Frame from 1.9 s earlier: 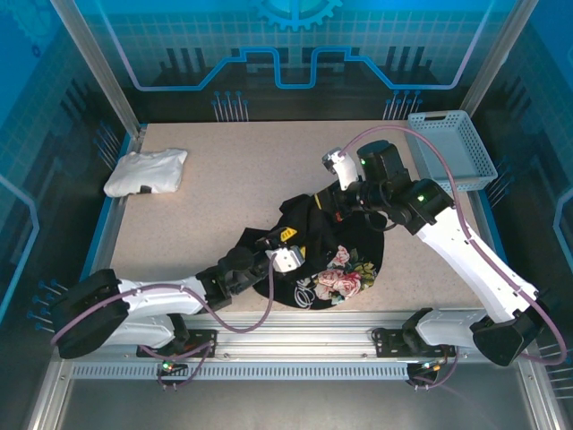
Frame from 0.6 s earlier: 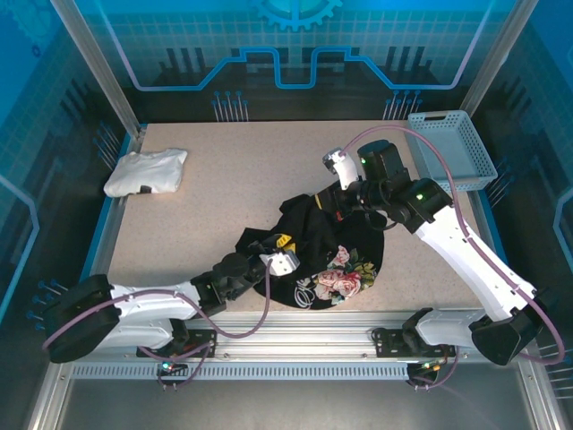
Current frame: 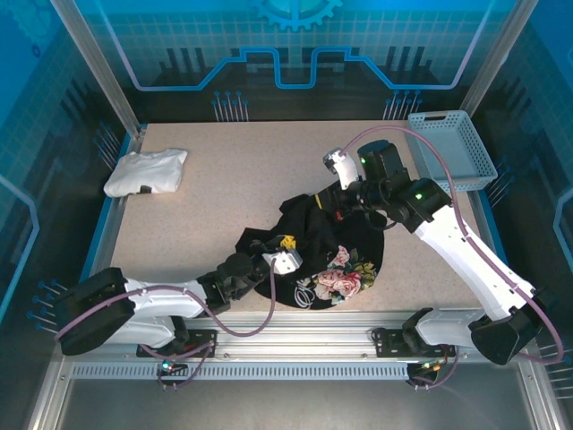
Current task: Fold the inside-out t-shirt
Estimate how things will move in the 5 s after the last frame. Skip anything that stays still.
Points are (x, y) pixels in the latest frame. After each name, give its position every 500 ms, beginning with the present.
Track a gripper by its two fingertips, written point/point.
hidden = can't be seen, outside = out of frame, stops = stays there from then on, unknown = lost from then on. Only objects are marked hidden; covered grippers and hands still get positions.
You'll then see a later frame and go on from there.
black floral t-shirt: (318, 254) (318, 250) (315, 247) (308, 247) (301, 246) (283, 224) (278, 216) (278, 217) (278, 217) (277, 216) (274, 209)
robot's left gripper: (293, 238)/(293, 239) (276, 232)/(276, 232) (271, 239)/(272, 240) (224, 212)/(225, 212) (187, 191)/(188, 191) (170, 175)/(170, 175) (141, 134)/(141, 134) (175, 172)/(175, 172) stops
robot's right gripper: (318, 197)/(318, 197) (318, 184)/(318, 184) (303, 163)/(304, 162) (303, 192)/(314, 184) (314, 212)/(328, 207) (336, 179)/(337, 179) (391, 150)/(392, 150) (351, 215)/(363, 214) (358, 229)/(370, 231) (359, 229)/(360, 229) (366, 202)/(366, 202)

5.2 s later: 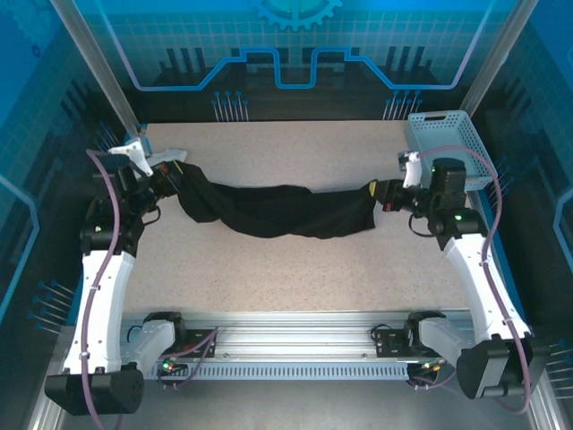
black floral t-shirt: (273, 207) (257, 193) (252, 210) (252, 210) (252, 210) (252, 210) (252, 210) (252, 210) (258, 197) (264, 182) (259, 156)
robot's left gripper: (175, 165)/(176, 165) (128, 129)/(128, 129) (144, 148)/(144, 148) (147, 149)/(147, 148) (147, 149)/(148, 149) (148, 150)/(149, 150) (149, 150)/(149, 150) (150, 150)/(150, 150) (146, 142)/(146, 142) (61, 97)/(61, 97) (163, 72)/(163, 72)
robot's right gripper: (372, 185)/(373, 185) (385, 153)/(385, 153) (345, 211)/(346, 211) (342, 216)/(347, 218) (346, 219)/(354, 221) (345, 229)/(357, 230) (343, 231)/(350, 231) (345, 225)/(346, 225) (378, 165)/(378, 165) (462, 140)/(462, 140) (411, 111)/(411, 111)

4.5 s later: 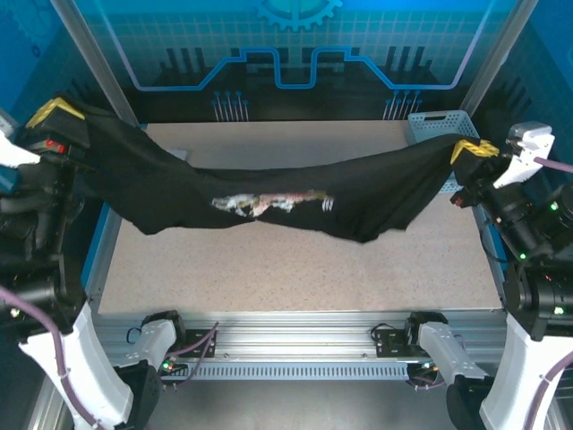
black floral t-shirt: (264, 182) (259, 156) (253, 131) (255, 140) (264, 177) (273, 213) (273, 213) (273, 213) (272, 213) stops
robot's left gripper: (65, 96)/(66, 96) (161, 65)/(161, 65) (60, 29)/(60, 29) (18, 36)/(19, 36) (152, 24)/(152, 24) (195, 97)/(214, 91) (295, 189)/(312, 196) (324, 254)/(331, 268) (326, 260)/(326, 260) (319, 258)/(319, 258) (314, 252)/(314, 252)
robot's right gripper: (462, 140)/(462, 139) (410, 109)/(410, 109) (467, 63)/(468, 63) (505, 104)/(506, 104) (429, 79)/(430, 79) (364, 130)/(373, 130) (365, 213)/(379, 213) (369, 243)/(383, 244) (378, 245)/(379, 245) (369, 205)/(369, 205) (366, 219)/(379, 218)

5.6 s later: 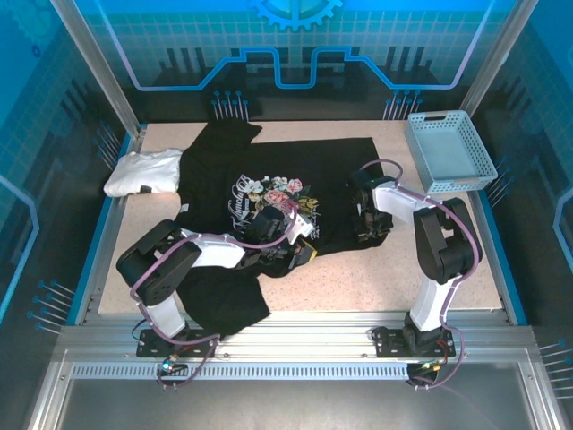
black floral t-shirt: (268, 213) (268, 213) (268, 213) (268, 213) (268, 213) (267, 213) (267, 211) (273, 202) (280, 193) (281, 191) (284, 185)
robot's left gripper: (315, 253)/(315, 253) (315, 253)/(315, 254) (315, 254)/(315, 255) (315, 255)/(315, 255) (315, 254)/(315, 255) (309, 242)/(318, 250) (245, 234)/(262, 230) (279, 193)/(295, 189) (238, 255)/(259, 254) (232, 286)/(248, 287) (238, 281)/(239, 281)
robot's right gripper: (366, 237)/(378, 233) (374, 232)/(377, 231) (372, 228)/(376, 227) (376, 223)/(376, 223) (368, 229)/(368, 230) (382, 221)/(382, 221) (385, 205)/(386, 205) (404, 189)/(404, 189) (391, 191)/(392, 191) stops

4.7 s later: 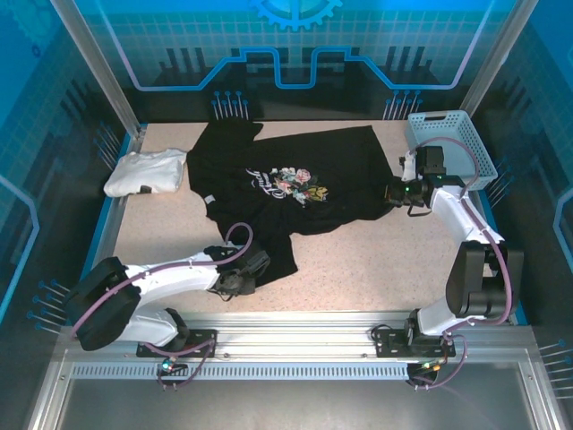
black floral t-shirt: (281, 192) (286, 178) (290, 182) (308, 204) (290, 130) (276, 150) (300, 214) (296, 215) (290, 209) stops
robot's left gripper: (236, 287)/(244, 287) (240, 237)/(241, 237) (134, 126)/(135, 126) (168, 68)/(168, 68) (181, 43)/(181, 43) (44, 76)/(44, 76) (107, 16)/(108, 16) (225, 73)/(231, 73) (221, 126)/(242, 122) (226, 221)/(246, 211) (222, 248)/(244, 240)
robot's right gripper: (389, 193)/(390, 193) (403, 185)/(404, 185) (484, 129)/(484, 129) (457, 99)/(458, 99) (443, 84)/(444, 84) (528, 108)/(529, 108) (524, 92)/(525, 92) (403, 102)/(406, 102) (373, 145)/(388, 144) (399, 219)/(416, 224) (407, 240)/(418, 245)

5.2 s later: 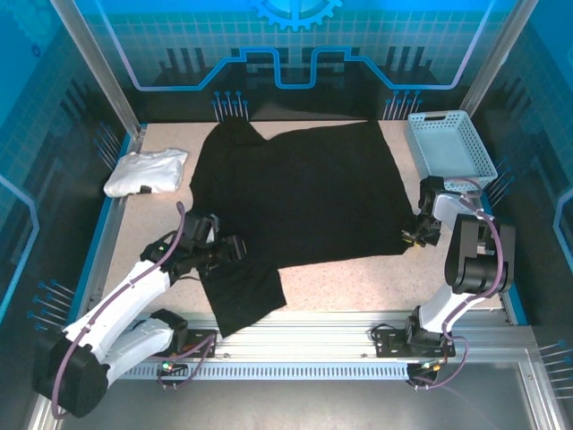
black floral t-shirt: (290, 209) (290, 209) (290, 209) (290, 208) (291, 202) (292, 188) (293, 180) (294, 177) (293, 176) (295, 179) (297, 181)
robot's left gripper: (220, 258)/(241, 250) (212, 302)/(232, 298) (212, 324)/(230, 320) (229, 319)/(229, 319) (216, 276)/(216, 276) (203, 230)/(204, 230) (199, 192)/(199, 192) (199, 183)/(199, 183) (200, 173)/(200, 173) (185, 178)/(198, 167) (214, 217)/(227, 208)
robot's right gripper: (410, 240)/(414, 242) (410, 233)/(411, 233) (409, 229)/(410, 230) (410, 230)/(411, 230) (411, 231)/(412, 232) (411, 215)/(412, 216) (406, 199)/(408, 200) (403, 188)/(405, 188) (392, 167)/(396, 168) (389, 179)/(401, 181) (383, 192)/(391, 193)

